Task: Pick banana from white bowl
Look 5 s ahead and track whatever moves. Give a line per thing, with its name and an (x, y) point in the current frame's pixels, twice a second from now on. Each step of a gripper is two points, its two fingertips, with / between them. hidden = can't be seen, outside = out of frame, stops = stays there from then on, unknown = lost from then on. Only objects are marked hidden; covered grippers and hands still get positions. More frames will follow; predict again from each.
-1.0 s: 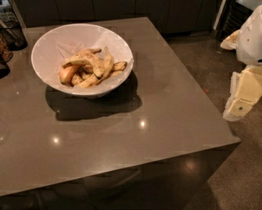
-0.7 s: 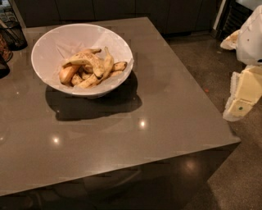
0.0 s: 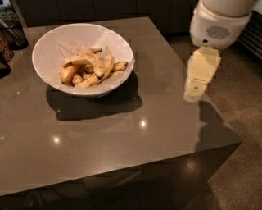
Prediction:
robot gripper: (191, 99)/(196, 36) (161, 88)/(169, 29) (146, 82)/(155, 25) (126, 77)/(137, 25) (106, 72)/(118, 25) (87, 73)/(99, 30) (75, 75)/(85, 33) (74, 71)/(85, 34) (73, 69)/(85, 36) (77, 73)/(89, 44) (81, 78)/(92, 50)

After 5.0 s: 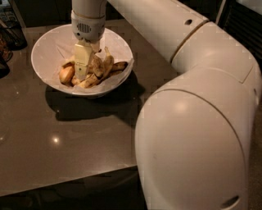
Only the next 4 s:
spotted yellow banana: (86, 62) (85, 63) (84, 67) (86, 66) (91, 62) (94, 60) (95, 63) (100, 71) (110, 87)
robot gripper: (81, 78)/(92, 50) (85, 77)/(93, 57) (85, 73)/(90, 60) (87, 72)/(92, 59) (92, 67)/(96, 55) (94, 64)/(98, 51) (94, 68)/(98, 54) (98, 77)/(103, 63) (107, 94)/(112, 79)

